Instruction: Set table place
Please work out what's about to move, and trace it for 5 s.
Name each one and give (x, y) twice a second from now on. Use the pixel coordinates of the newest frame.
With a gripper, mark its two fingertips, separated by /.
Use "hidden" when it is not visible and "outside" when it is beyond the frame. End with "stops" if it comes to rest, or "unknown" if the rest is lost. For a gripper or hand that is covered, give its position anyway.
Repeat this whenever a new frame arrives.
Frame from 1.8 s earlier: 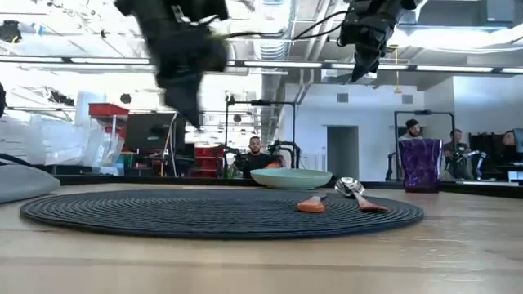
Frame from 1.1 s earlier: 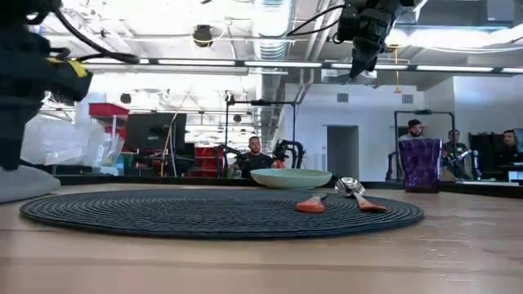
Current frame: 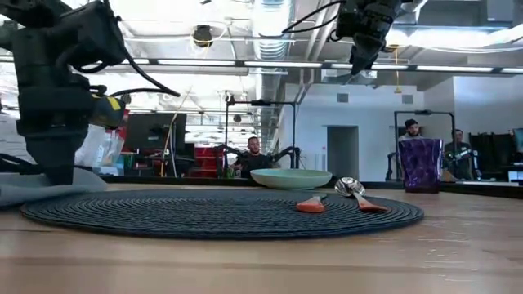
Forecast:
left gripper: (60, 185)/(66, 184) (124, 113)/(129, 111) (122, 34)/(125, 32) (112, 22)/(115, 20) (111, 24)/(114, 22) (109, 26)/(112, 24) (105, 29)/(108, 27) (105, 29)/(108, 27) (103, 30)/(107, 28) (98, 36)/(102, 35) (92, 39)/(95, 37)
right gripper: (351, 74)/(354, 75) (349, 67)/(355, 69) (446, 60)/(457, 60) outside outside outside outside outside outside outside outside

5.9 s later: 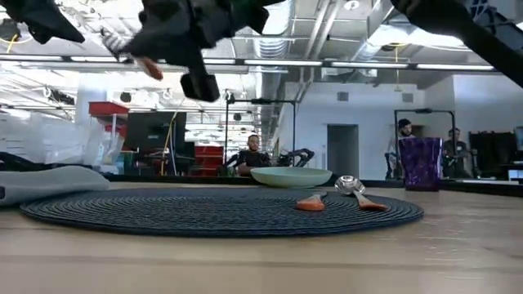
fork with orange handle: (133, 56) (135, 97) (151, 123) (158, 163) (160, 188) (162, 192) stops
left gripper: (81, 42)/(84, 40) (89, 68)/(92, 65) (92, 78)/(96, 74) (91, 76)/(95, 73) (105, 43)/(109, 41) (78, 93)/(82, 92) (146, 119)/(152, 119) (168, 144)/(172, 144) (216, 122)/(219, 122) (152, 150)/(159, 151) (167, 174)/(184, 176)
right gripper: (119, 51)/(123, 56) (125, 88)/(129, 93) (140, 107)/(147, 112) (153, 112)/(161, 124) (211, 101)/(214, 117) (306, 28)/(309, 38) (335, 8)/(335, 20) (337, 11)/(336, 22) (337, 19)/(338, 28) (341, 27)/(342, 37) (341, 25)/(341, 37)

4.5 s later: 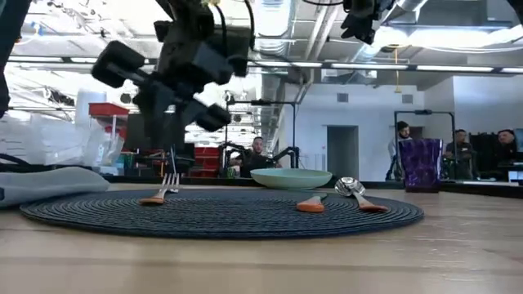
fork with orange handle: (162, 192) (162, 192) (162, 192) (162, 192) (162, 192) (162, 192) (162, 192) (162, 192) (161, 192) (169, 193) (161, 177)
left gripper: (152, 150)/(159, 151) (167, 174)/(184, 176) (165, 174)/(180, 174) (152, 167)/(159, 167) (141, 169)/(145, 169) (145, 166)/(160, 166) (152, 169)/(177, 169) (155, 183)/(179, 183) (158, 191)/(176, 191) (164, 192)/(174, 192) (155, 170)/(161, 170)

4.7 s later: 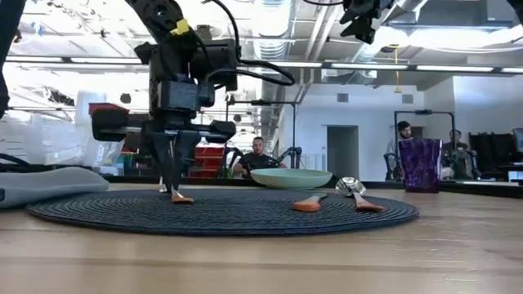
fork with orange handle: (174, 193) (153, 167) (142, 191) stops
left gripper: (168, 192)/(175, 192) (145, 155)/(151, 155) (106, 105)/(112, 105) (129, 136)/(134, 136) (138, 158)/(143, 158) (127, 163)/(132, 163) (187, 110)/(191, 109) (205, 92)/(209, 92) (214, 83)/(218, 82) (190, 104)/(195, 103) (184, 138)/(188, 137)

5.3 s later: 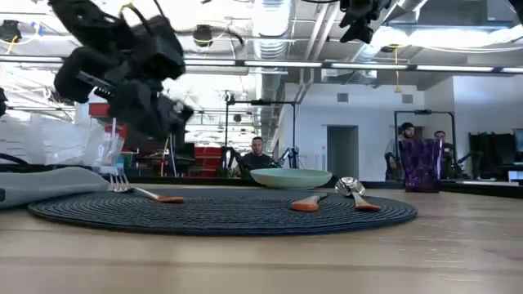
fork with orange handle: (143, 191) (143, 191) (143, 191) (143, 191) (143, 191) (138, 191) (116, 163) (76, 130) (50, 151) (25, 171) (26, 179)
left gripper: (162, 140)/(166, 139) (99, 162)/(107, 162) (107, 159)/(124, 161) (132, 177)/(151, 177) (132, 192)/(149, 191) (126, 189)/(137, 189) (105, 161)/(115, 160) (68, 129)/(80, 128) (44, 153)/(54, 151) (20, 176)/(27, 174) (22, 175)/(36, 173)

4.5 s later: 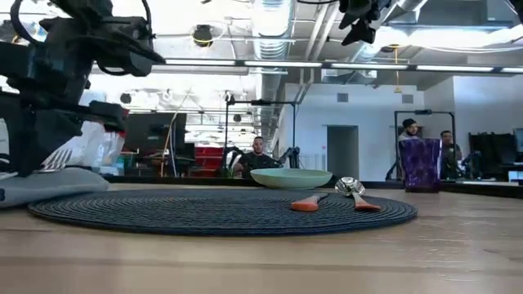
pale green plate: (291, 178) (291, 178) (291, 178) (291, 178) (291, 178) (291, 178) (293, 177) (304, 169) (288, 136) (265, 133) (239, 131)
left gripper: (20, 176)/(27, 174) (22, 175)/(36, 173) (85, 126)/(132, 140) (134, 51)/(181, 59) (146, 9)/(173, 2) (183, 16)/(187, 12) (182, 19)/(186, 15) (178, 27)/(181, 23) (161, 48)/(165, 45) (146, 51)/(150, 47) (142, 49)/(146, 45)
right gripper: (339, 28)/(341, 45) (339, 27)/(340, 43) (335, 49)/(340, 59) (328, 91)/(334, 97) (317, 132)/(323, 138) (309, 153)/(315, 157) (312, 158)/(317, 162) (317, 158)/(320, 162) (298, 127)/(302, 132) (274, 123)/(277, 129) (259, 131)/(262, 137)

